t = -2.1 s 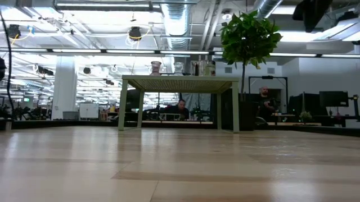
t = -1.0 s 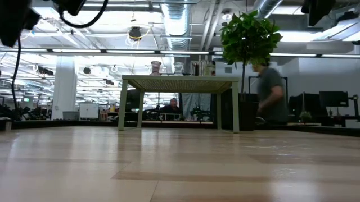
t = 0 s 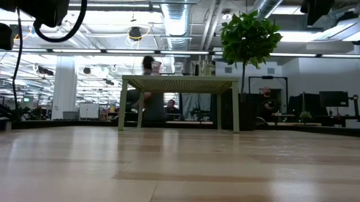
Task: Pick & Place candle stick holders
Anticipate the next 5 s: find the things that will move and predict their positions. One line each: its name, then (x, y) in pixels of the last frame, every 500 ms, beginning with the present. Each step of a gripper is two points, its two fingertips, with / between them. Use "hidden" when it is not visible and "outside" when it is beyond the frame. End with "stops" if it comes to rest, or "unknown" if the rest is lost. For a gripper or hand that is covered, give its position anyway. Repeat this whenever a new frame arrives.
shiny metal cup holder: hidden hidden (27, 95) (133, 86) (177, 54) (193, 47) (192, 53) (195, 57) (200, 59) (197, 61) (198, 61)
left gripper: outside outside (21, 56)/(28, 53) (109, 67)/(116, 64) (154, 46)/(158, 42) (173, 41)/(176, 38) (175, 47)/(178, 44) (178, 52)/(181, 49) (184, 53)/(187, 51) (181, 45)/(186, 43) (170, 31)/(172, 30)
right gripper: (308, 25)/(311, 25) (307, 26)/(311, 26) (307, 26)/(310, 26) (305, 26)/(308, 26) (302, 27)/(305, 27) (301, 27)/(304, 27) (298, 26)/(301, 26) (297, 25)/(300, 25) stops

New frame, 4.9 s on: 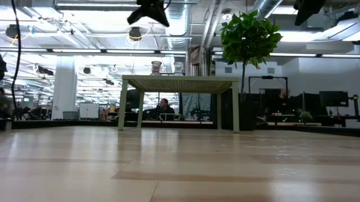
shiny metal cup holder: (197, 61) (201, 62) (204, 62) (207, 63) stops
left gripper: (167, 26)/(169, 26) (180, 48)/(183, 47) (191, 57)/(194, 55) (197, 47)/(200, 45) (201, 40)/(204, 39) outside outside outside outside outside outside
right gripper: (295, 25)/(298, 26) (294, 26)/(297, 26) (295, 26)/(298, 27) (300, 27)/(303, 28) (303, 27)/(306, 28) outside outside outside outside outside outside

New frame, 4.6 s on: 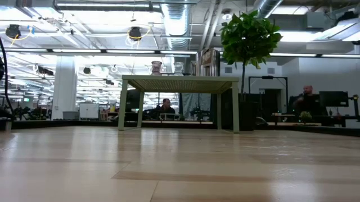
clear ribbed glass candlestick holder: hidden hidden (312, 31) (220, 7) (177, 23) (176, 48) (178, 54) (179, 60) (181, 62) stops
right gripper: outside outside (328, 18)/(340, 17) outside (185, 11)/(189, 14) (182, 36)/(185, 37) (185, 41)/(188, 43) (185, 48)/(188, 50) (185, 50)/(188, 51) (182, 49)/(186, 49) (180, 32)/(185, 33)

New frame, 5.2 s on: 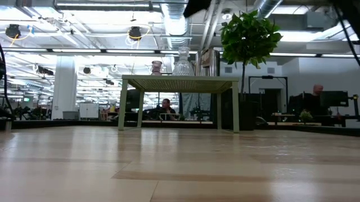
right gripper: (183, 16)/(186, 18) (183, 34)/(186, 36) (182, 49)/(185, 51) (178, 50)/(181, 52) outside outside outside outside (288, 0)/(290, 0) stops

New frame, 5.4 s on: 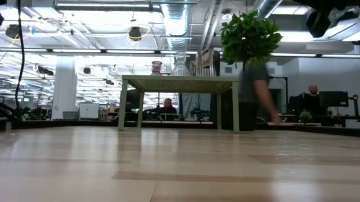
pale green glass candlestick holder: hidden hidden hidden (52, 89) (101, 63) (146, 27) (152, 27) (149, 45) (146, 59) stops
left gripper: outside outside outside (43, 72)/(53, 68) (90, 52)/(98, 48) (132, 19)/(137, 13) (139, 19)/(143, 15) (139, 37)/(142, 34) (138, 52)/(142, 49) stops
right gripper: (288, 0)/(290, 0) (288, 0)/(290, 0) (290, 0)/(292, 0) (292, 0)/(293, 0) (301, 16)/(301, 13) (300, 15)/(301, 12) (292, 23)/(293, 20) (292, 25)/(293, 22) stops

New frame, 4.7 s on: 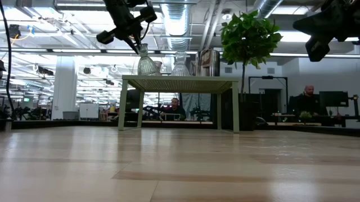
left gripper: (138, 54)/(142, 50) (139, 55)/(143, 51) (141, 55)/(145, 51) (142, 53)/(149, 49) (140, 39)/(146, 35) (130, 4)/(134, 0) outside outside (109, 0)/(110, 0) (89, 0)/(90, 0) (94, 23)/(95, 20)
right gripper: (292, 26)/(293, 24) (292, 26)/(293, 24) (292, 27)/(293, 24) (291, 27)/(292, 24) (293, 18)/(293, 16) (295, 3)/(296, 2) (287, 15)/(288, 13) (280, 30)/(280, 27) (277, 36)/(277, 33) (274, 42)/(274, 39) (276, 47)/(276, 44)

